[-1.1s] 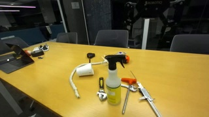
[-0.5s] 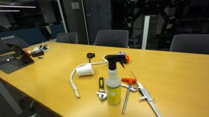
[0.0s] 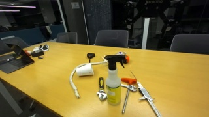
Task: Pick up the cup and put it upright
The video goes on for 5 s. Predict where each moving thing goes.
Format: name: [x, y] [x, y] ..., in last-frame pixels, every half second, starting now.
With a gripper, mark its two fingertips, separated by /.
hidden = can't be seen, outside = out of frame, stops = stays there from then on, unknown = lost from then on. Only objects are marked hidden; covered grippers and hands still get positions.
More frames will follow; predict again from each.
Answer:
gripper: [160, 38]/[133, 36] [150, 33]/[126, 31] [115, 30]/[102, 30] [99, 40]/[94, 41] [101, 50]/[100, 52] [95, 54]/[98, 56] [89, 51]/[95, 55] [89, 53]/[96, 58] [89, 58]/[96, 64] [85, 60]/[91, 66] [80, 62]/[85, 67]

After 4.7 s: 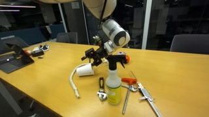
white paper cup: [85, 70] [83, 70] [81, 69] [92, 67] [101, 65] [106, 64] [108, 65] [110, 66] stops
gripper: [82, 60]/[89, 67] [80, 63]/[83, 66] [82, 64]/[82, 64] [89, 62]/[90, 62] [100, 58]/[100, 58] [104, 59]/[105, 59] [107, 64]/[107, 64] [105, 67]/[108, 66] [102, 65]/[111, 63] [99, 61]/[110, 58] [91, 50]/[103, 48]

